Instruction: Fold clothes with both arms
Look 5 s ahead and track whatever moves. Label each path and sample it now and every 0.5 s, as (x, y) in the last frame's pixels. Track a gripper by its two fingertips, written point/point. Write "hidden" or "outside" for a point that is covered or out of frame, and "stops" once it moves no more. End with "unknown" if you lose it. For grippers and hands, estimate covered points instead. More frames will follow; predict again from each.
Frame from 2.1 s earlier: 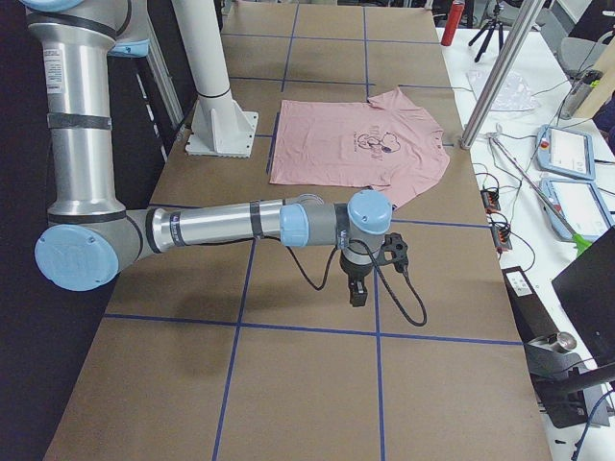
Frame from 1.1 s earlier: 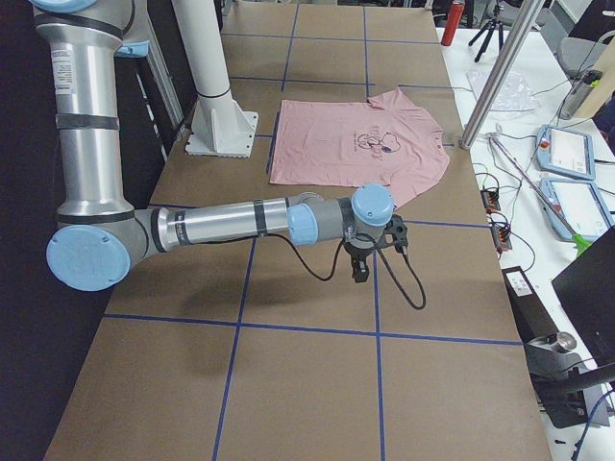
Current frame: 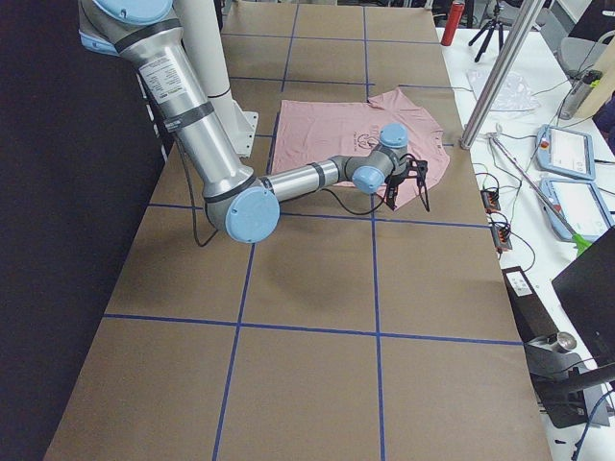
robot's right gripper: (395, 189)/(392, 204) (399, 194)/(395, 207) (396, 197)/(392, 210) (395, 201)/(392, 211) (394, 205)/(394, 205) (395, 205)/(395, 205) (397, 202)/(395, 211) (397, 202)/(394, 213) (395, 206)/(394, 209) (398, 197)/(397, 197) (406, 165)/(406, 166)

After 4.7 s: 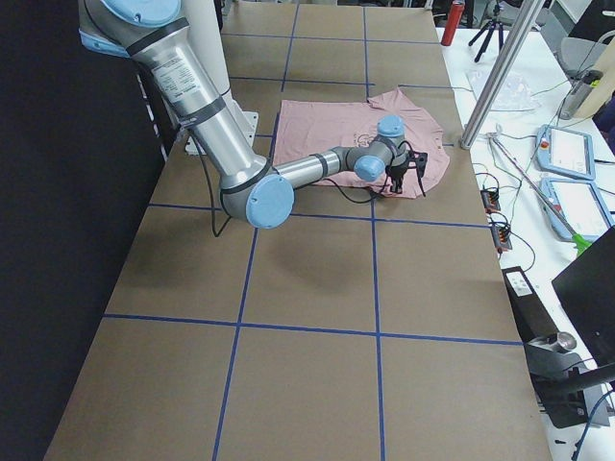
robot's left gripper: outside outside outside outside (366, 22)/(365, 25) (383, 56)/(384, 64) (390, 78)/(391, 86) (393, 85)/(394, 92) (398, 87)/(399, 93) (399, 91)/(399, 92) (401, 91)/(401, 92)
robot's right gripper: (402, 186)/(401, 187) (406, 159)/(406, 160) (401, 158)/(401, 159) (401, 151)/(399, 159) (401, 138)/(397, 156) (384, 145)/(380, 166) (376, 148)/(371, 170) stops

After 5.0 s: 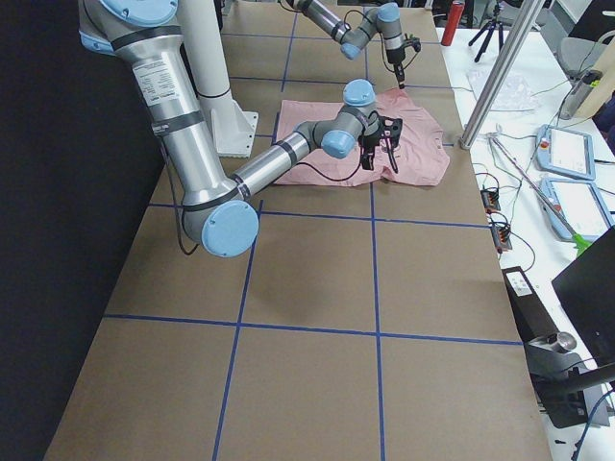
robot's left gripper: (401, 90)/(401, 90) (401, 107)/(401, 107) (406, 111)/(406, 111) (406, 110)/(408, 112) (380, 94)/(383, 97) (364, 87)/(366, 89) (360, 89)/(363, 91) (358, 91)/(361, 93) (358, 92)/(360, 93) (353, 93)/(356, 94) (312, 100)/(316, 104)
robot's right gripper: (377, 147)/(372, 169) (378, 145)/(373, 168) (379, 144)/(374, 166) (375, 142)/(369, 164) (349, 138)/(339, 158) (302, 155)/(290, 171) (282, 167)/(270, 181) (279, 172)/(268, 184) (277, 177)/(271, 184) (276, 175)/(276, 175) (276, 171)/(276, 172)

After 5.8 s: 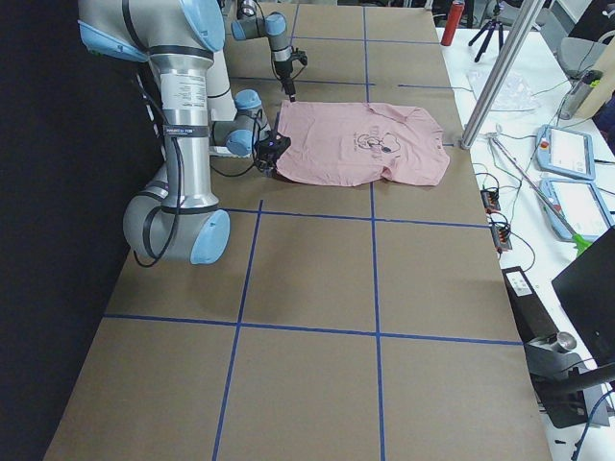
pink T-shirt: (358, 144) (357, 143) (355, 143) (354, 142) (352, 144) (351, 145) (361, 145) (370, 145) (380, 145) stops
robot's left gripper: (287, 97)/(292, 104) (286, 100)/(289, 106) (286, 103)/(287, 105) (280, 101)/(280, 101) (272, 90)/(272, 91) (323, 90)/(323, 90) (363, 81)/(364, 81) (386, 89)/(386, 89) (394, 91)/(394, 92) stops
robot's right gripper: (276, 171)/(275, 171) (276, 171)/(275, 171) (276, 170)/(275, 171) (268, 167)/(267, 167) (260, 158)/(260, 158) (317, 159)/(316, 159) (366, 162)/(366, 163) (402, 165)/(401, 166) (414, 172)/(413, 173) (412, 173)/(411, 174) (407, 165)/(402, 176)

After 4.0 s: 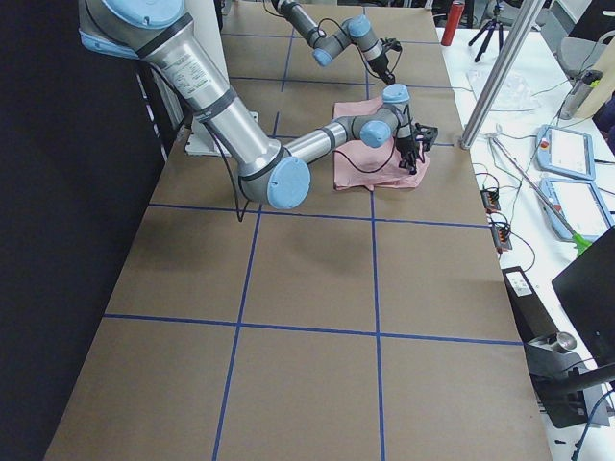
pink T-shirt: (380, 145) (380, 145) (380, 146) (380, 146) (380, 146) (378, 146) (375, 147) (358, 152) (319, 164) (312, 165) (306, 166)
robot's left gripper: (394, 91)/(394, 91) (394, 94)/(394, 95) (393, 92)/(397, 94) (392, 90)/(395, 92) (391, 91)/(394, 92) (391, 91)/(394, 92) (391, 91)/(394, 93) (390, 92)/(393, 94) (387, 93)/(390, 95) (371, 99)/(374, 99) (349, 100)/(353, 101)
robot's right gripper: (414, 172)/(413, 173) (412, 173)/(411, 174) (408, 165)/(403, 176) (367, 170)/(359, 183) (345, 180)/(337, 193) (341, 182)/(335, 191) (338, 183)/(338, 184) (306, 174)/(306, 174) (248, 164)/(248, 164) (226, 162)/(226, 162) (239, 145)/(231, 160)

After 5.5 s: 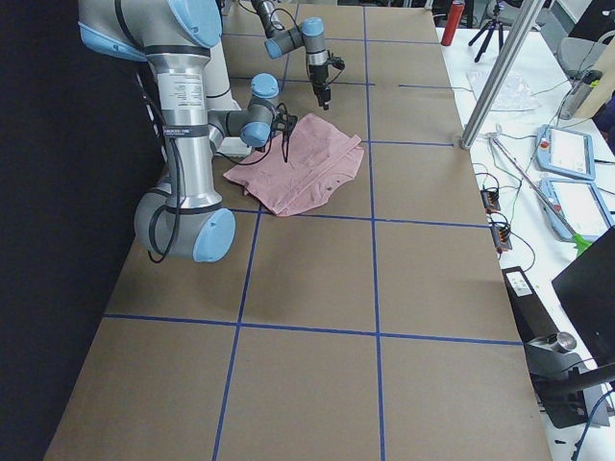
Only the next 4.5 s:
pink T-shirt: (299, 166) (299, 166) (299, 166) (299, 166) (317, 157) (336, 147) (351, 139) stops
robot's left gripper: (322, 108)/(326, 111) (313, 111)/(317, 116) (311, 113)/(315, 118) (312, 116)/(312, 116) (326, 108)/(326, 108) (375, 107)/(375, 107) (404, 105)/(404, 105) (389, 97)/(392, 99) (383, 99)/(387, 101) (383, 99)/(387, 101)
robot's right gripper: (272, 132)/(263, 151) (287, 132)/(277, 151) (292, 133)/(282, 152) (293, 134)/(283, 153) (294, 133)/(284, 152) (295, 133)/(285, 152) (300, 132)/(291, 152) (307, 133)/(296, 150) (304, 143)/(293, 157) (302, 149)/(292, 160)

